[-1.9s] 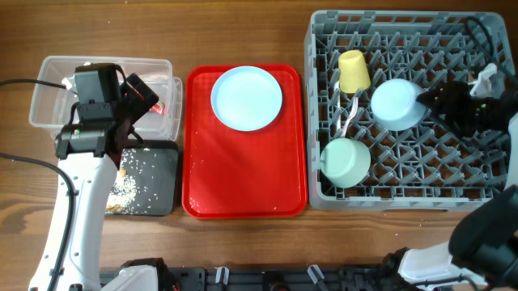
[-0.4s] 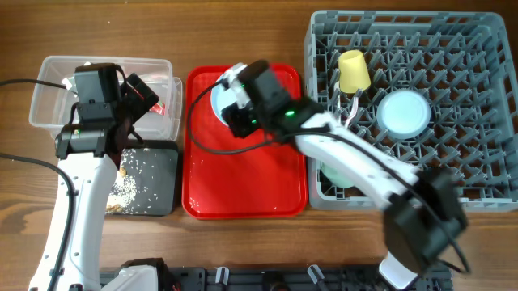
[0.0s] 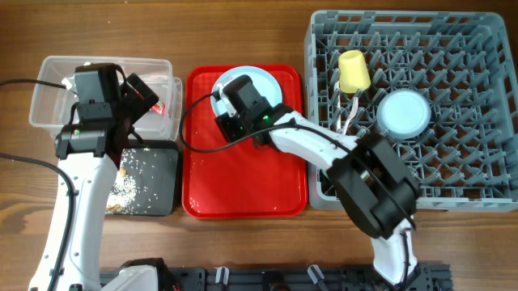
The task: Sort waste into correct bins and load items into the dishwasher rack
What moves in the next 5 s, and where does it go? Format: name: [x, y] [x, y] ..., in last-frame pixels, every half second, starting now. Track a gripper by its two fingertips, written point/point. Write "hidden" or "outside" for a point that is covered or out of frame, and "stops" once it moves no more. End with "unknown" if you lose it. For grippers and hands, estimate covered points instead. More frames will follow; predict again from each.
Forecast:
light blue plate: [246, 98] [254, 110] [255, 115] [257, 114] [256, 114] [274, 74] [311, 51] [329, 80] [325, 95] stops
robot's right gripper: [219, 126]/[236, 115] [238, 146]/[249, 140] [222, 129]/[236, 123] [214, 139]/[229, 130] [223, 138]/[228, 134] [220, 96]/[221, 96] [316, 39]/[316, 39] [331, 61]/[331, 61] [334, 56]/[348, 65] [355, 63]/[383, 65] [374, 57]/[412, 56]

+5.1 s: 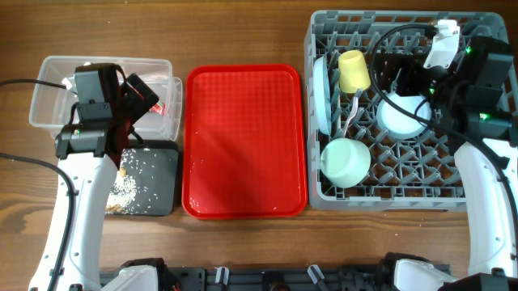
robot's left gripper: [109, 115]/[142, 88] [109, 115]/[142, 88] [109, 115]/[142, 88] [109, 115]/[142, 88] [109, 115]/[142, 88] [109, 115]/[142, 88] [109, 115]/[142, 88] [109, 115]/[142, 88] [109, 115]/[142, 88] [100, 127]/[135, 98] [99, 155]/[132, 139]
robot's right gripper: [374, 57]/[412, 56] [378, 58]/[417, 58] [373, 92]/[431, 71] [393, 167]/[468, 141] [350, 155]/[403, 136] [339, 162]/[382, 143] [377, 145]/[423, 148] stops

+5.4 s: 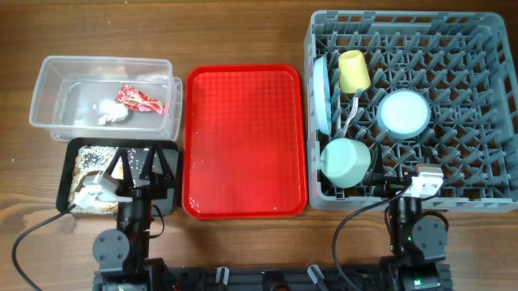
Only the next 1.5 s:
robot's left gripper: [122, 149]/[154, 142] [133, 156]/[170, 151] stops

